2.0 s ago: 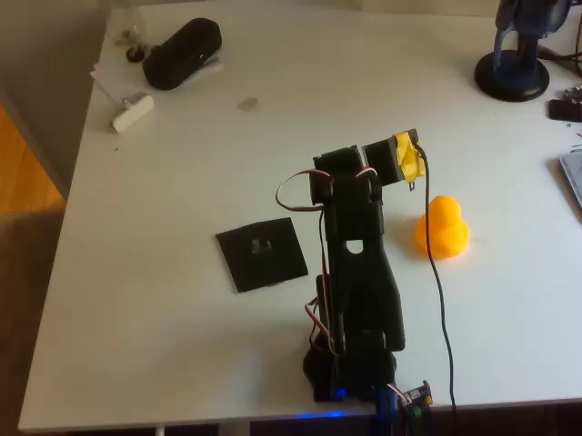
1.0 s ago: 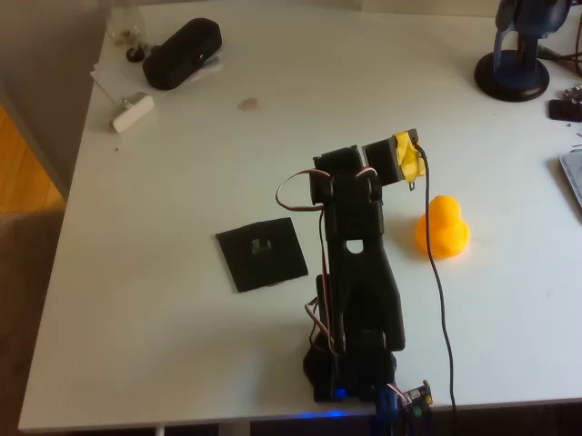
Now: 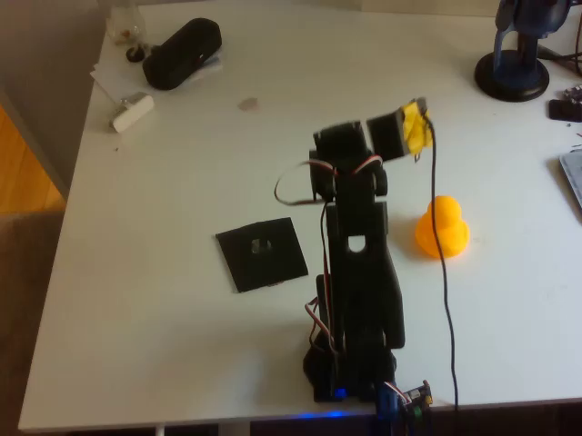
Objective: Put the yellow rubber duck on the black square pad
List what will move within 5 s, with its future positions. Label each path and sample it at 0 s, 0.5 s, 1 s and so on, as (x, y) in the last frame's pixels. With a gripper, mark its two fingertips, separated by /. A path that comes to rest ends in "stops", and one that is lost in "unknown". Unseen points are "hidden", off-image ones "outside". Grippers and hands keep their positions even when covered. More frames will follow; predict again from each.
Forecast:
yellow rubber duck: (443, 228) (443, 228) (443, 228) (443, 228) (443, 228) (443, 228) (442, 227) (442, 227) (443, 228) (448, 191) (368, 176)
gripper: (339, 138)/(339, 138) (443, 124)/(443, 123) (494, 151)/(494, 150) (478, 210)/(474, 206) (475, 217)/(444, 185) (479, 220)/(451, 191) (455, 219)/(425, 194) (453, 222)/(426, 199) (453, 222)/(439, 210) (470, 180)/(456, 167) (370, 151)/(361, 136)

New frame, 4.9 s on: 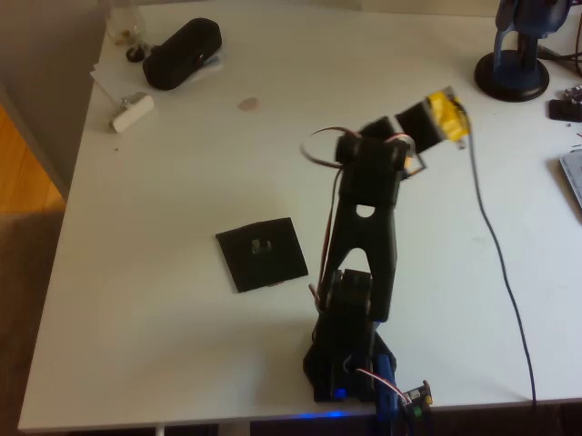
yellow rubber duck: (383, 169) (307, 206) (290, 214) (269, 238) (264, 248) (263, 239) stops
gripper: (389, 154)/(379, 139) (318, 197)/(308, 183) (300, 221)/(288, 210) (287, 224)/(275, 215) (265, 239)/(251, 231) (273, 233)/(260, 224) (269, 228)/(253, 217) (275, 240)/(249, 221) (272, 231)/(246, 212) (282, 220)/(256, 197) (375, 179)/(368, 144)

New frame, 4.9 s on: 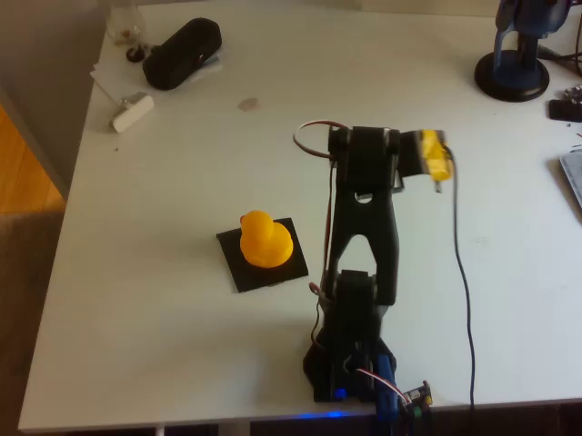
gripper: (362, 182)/(352, 148) (376, 193)/(376, 191) (353, 214)/(353, 214) (334, 215)/(334, 215) (334, 224)/(334, 224) stops

